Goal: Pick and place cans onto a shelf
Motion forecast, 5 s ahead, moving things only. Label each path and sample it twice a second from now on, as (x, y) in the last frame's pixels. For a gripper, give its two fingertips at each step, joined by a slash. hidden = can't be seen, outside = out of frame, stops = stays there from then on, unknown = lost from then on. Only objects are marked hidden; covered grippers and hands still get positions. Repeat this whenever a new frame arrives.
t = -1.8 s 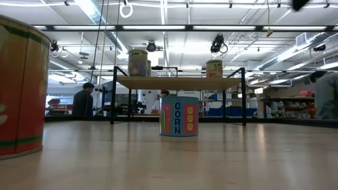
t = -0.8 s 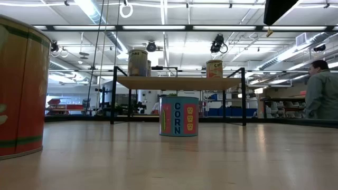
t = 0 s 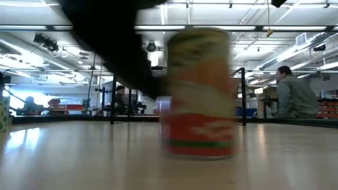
tall red and yellow corn can: (200, 93) (261, 97) (261, 97) (261, 97) (246, 79) (207, 34) (210, 24) (219, 55) (220, 64) stops
robot's left gripper: (155, 110)/(157, 109) (159, 84)/(161, 74) (116, 29)/(115, 15) (111, 34)/(109, 22) (103, 4)/outside outside outside outside outside outside outside
robot's right gripper: outside/(277, 7) outside/(259, 25) (272, 27)/(226, 55) (286, 58)/(234, 78) (282, 66)/(230, 80) outside/(199, 31) (209, 12)/(209, 23) (215, 47)/(219, 52) (215, 57)/(219, 61) (216, 57)/(220, 60) (214, 47)/(220, 50)

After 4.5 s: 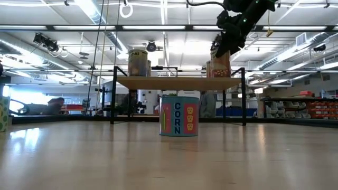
robot's right gripper: (216, 57)/(220, 60) (214, 47)/(220, 50) (233, 51)/(238, 51) (229, 53)/(234, 53) (214, 47)/(222, 48) (218, 55)/(225, 55) (218, 54)/(225, 55) (214, 26)/(221, 30) outside outside outside

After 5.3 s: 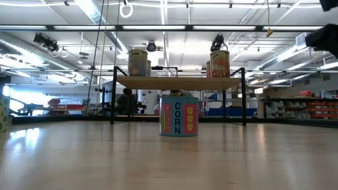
small white carrot can: hidden hidden (236, 46) (200, 39) (192, 51) (194, 62) (197, 67) (197, 70) stops
robot's right gripper: outside outside (290, 44)/(274, 60) (198, 31)/(203, 38) (190, 47)/(195, 50) (194, 58)/(197, 61) (203, 63)/(200, 65) (202, 68)/(200, 69) (203, 68)/(199, 69) (191, 56)/(190, 57) (184, 64)/(184, 64)

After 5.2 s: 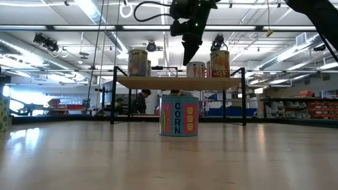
small teal and pink corn can: (179, 116) (179, 116) (179, 116) (179, 116) (179, 116) (179, 116) (185, 116) (195, 110) (207, 74) (182, 36) (185, 63)
robot's left gripper: outside outside outside outside outside outside outside outside outside outside (110, 8)/(116, 2)
robot's right gripper: (184, 65)/(185, 65) (187, 66)/(188, 65) (185, 55)/(186, 55) outside outside/(162, 26) (198, 93)/(180, 99) (186, 96)/(172, 101) (199, 116)/(183, 118) (216, 61)/(205, 67) (181, 38)/(186, 40) (181, 61)/(189, 64)

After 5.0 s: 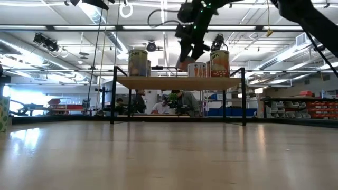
small teal and pink corn can: (185, 63) (186, 66) (188, 69) (189, 71) (192, 72) (196, 73) stops
robot's left gripper: (110, 8)/(116, 2) (111, 7)/(117, 1) (112, 4)/outside (114, 0)/outside stops
robot's right gripper: (181, 61)/(189, 64) (184, 67)/(192, 68) (186, 67)/(192, 68) (189, 72)/(192, 73) (189, 73)/(193, 74) (189, 69)/(194, 70) (190, 71)/(195, 70) (191, 73)/(193, 72) (192, 74)/(195, 73) (191, 73)/(194, 73) (189, 65)/(193, 65)

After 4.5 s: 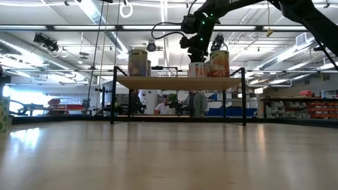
robot's left gripper: (114, 0)/outside outside outside outside outside outside outside outside outside stops
robot's right gripper: (191, 73)/(194, 73) (189, 64)/(193, 63) (180, 3)/(183, 10) outside outside outside (201, 23)/(199, 25) (196, 57)/(196, 57) (198, 63)/(197, 63) (196, 68)/(195, 67) (197, 67)/(196, 66)

